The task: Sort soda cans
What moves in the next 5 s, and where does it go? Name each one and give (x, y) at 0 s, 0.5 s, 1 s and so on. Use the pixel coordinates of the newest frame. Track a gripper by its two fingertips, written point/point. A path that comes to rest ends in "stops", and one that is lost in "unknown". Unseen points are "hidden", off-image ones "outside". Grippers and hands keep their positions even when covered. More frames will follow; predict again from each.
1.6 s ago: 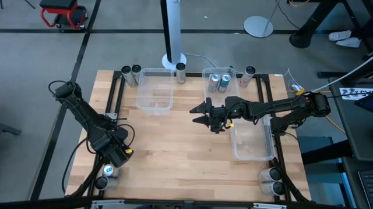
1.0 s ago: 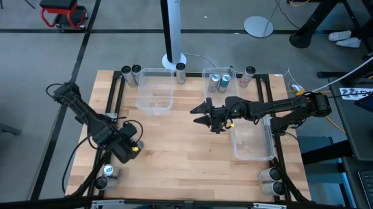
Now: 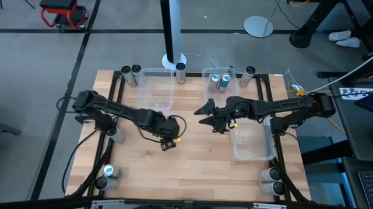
silver and blue soda can: (170, 138) (169, 138) (169, 138) (169, 138) (169, 138) (169, 138) (169, 138) (169, 139) (180, 128) (194, 111) hidden
robot's left gripper: (168, 129)/(171, 137) (171, 130)/(173, 140) (170, 128)/(172, 139) (154, 120)/(157, 133) (140, 123)/(144, 135) stops
robot's right gripper: (199, 122)/(194, 114) (200, 123)/(195, 115) (200, 123)/(195, 115) (200, 123)/(195, 114) (186, 130)/(179, 121) (173, 138)/(163, 128) (171, 143)/(163, 133) (169, 143)/(163, 136) (176, 139)/(169, 131) (207, 95)/(204, 85) (217, 91)/(216, 82)

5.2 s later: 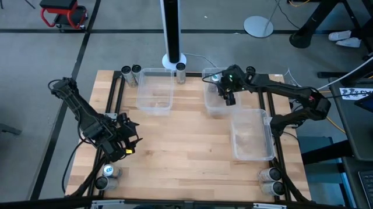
robot's left gripper: (140, 125)/(143, 138) (140, 125)/(143, 138) (140, 126)/(144, 139) (141, 126)/(144, 139) (141, 126)/(144, 138) (141, 122)/(146, 134) (137, 132)/(141, 143) (131, 148)/(133, 159) (122, 158)/(125, 169) (128, 155)/(132, 165) (111, 160)/(119, 170)
robot's right gripper: (218, 94)/(217, 85) (220, 95)/(219, 85) (223, 95)/(222, 83) (221, 85)/(221, 71) (202, 84)/(201, 71) (187, 103)/(183, 93) (181, 129)/(174, 121) (177, 143)/(171, 136) (175, 142)/(170, 134) (175, 138)/(170, 133) (175, 138)/(170, 132)

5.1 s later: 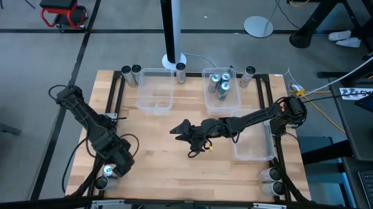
silver and blue soda can: (112, 171) (112, 171) (111, 171) (123, 164) (144, 152) (162, 143) (170, 141) (173, 141) (174, 139) hidden hidden
robot's left gripper: (108, 162)/(116, 171) (106, 166)/(114, 175) (108, 164)/(113, 173) (118, 159)/(121, 167) (139, 146)/(141, 154) (157, 132)/(158, 141) (165, 133)/(165, 142) (172, 131)/(171, 140) (178, 131)/(177, 139) (176, 130)/(175, 138) (175, 131)/(174, 138)
robot's right gripper: (175, 138)/(170, 132) (175, 138)/(170, 132) (176, 139)/(171, 132) (194, 140)/(186, 132) (204, 142)/(197, 133) (188, 151)/(182, 141) (182, 141)/(182, 140) (180, 141)/(180, 141) (189, 141)/(189, 141) (192, 139)/(192, 139) (182, 141)/(182, 141)

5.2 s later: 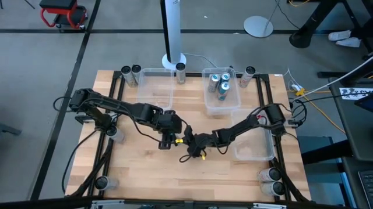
silver and blue soda can: hidden (161, 137) (162, 136) (163, 135) (164, 135) (166, 140) (168, 145) (170, 145) (171, 145) (172, 143) (173, 140)
robot's left gripper: (177, 132)/(176, 137) (168, 131)/(168, 135) (155, 123)/(153, 136) (156, 123)/(154, 135) (155, 126)/(154, 135) (161, 135)/(160, 143) (164, 138)/(162, 148) (171, 141)/(169, 150) (172, 140)/(170, 149) (172, 136)/(172, 145) (172, 129)/(173, 138)
robot's right gripper: (179, 141)/(179, 140) (180, 140)/(180, 140) (181, 140)/(181, 140) (182, 140)/(182, 140) (182, 140)/(182, 140) (186, 144)/(186, 144) (184, 149)/(182, 147) (186, 152)/(178, 143) (185, 148)/(179, 141) (184, 146)/(181, 136) (185, 143)/(179, 132)

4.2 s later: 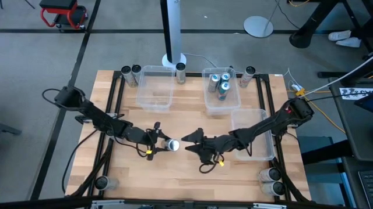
silver and blue soda can: (171, 145) (172, 142) (173, 139) (175, 136) (175, 135) (186, 131) (185, 127) (184, 129) (181, 131) (180, 127) (173, 129)
robot's left gripper: (172, 141)/(170, 150) (172, 131)/(172, 140) (172, 130)/(172, 139) (172, 130)/(171, 139) (172, 127)/(171, 139) (166, 123)/(166, 137) (170, 122)/(169, 137) (172, 121)/(172, 137) (172, 124)/(172, 137) (172, 123)/(172, 134) (165, 112)/(165, 123)
robot's right gripper: (185, 147)/(182, 139) (184, 144)/(180, 134) (183, 142)/(177, 132) (179, 142)/(175, 134) (179, 140)/(175, 133) (193, 137)/(191, 130) (194, 133)/(196, 125) (193, 136)/(195, 128) (190, 136)/(192, 128) (190, 138)/(193, 127) (201, 132)/(202, 120)

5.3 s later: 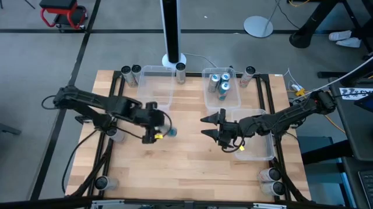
silver and blue soda can: (167, 130) (164, 135) (161, 139) (160, 139) (160, 139) (159, 139) (159, 139) (159, 139) (162, 138) (169, 137) (177, 136)
robot's left gripper: (162, 123)/(161, 133) (157, 131)/(156, 140) (158, 132)/(158, 141) (159, 129)/(158, 142) (153, 125)/(153, 138) (148, 128)/(148, 141) (151, 136)/(151, 148) (152, 137)/(152, 142) (158, 142)/(158, 143) (165, 141)/(165, 141) (173, 140)/(173, 140)
robot's right gripper: (201, 131)/(200, 120) (201, 132)/(200, 122) (201, 133)/(199, 122) (201, 133)/(199, 122) (201, 133)/(199, 123) (198, 135)/(196, 125) (197, 137)/(195, 126) (197, 136)/(195, 126) (197, 137)/(195, 126) (196, 137)/(194, 126) (193, 138)/(191, 128)

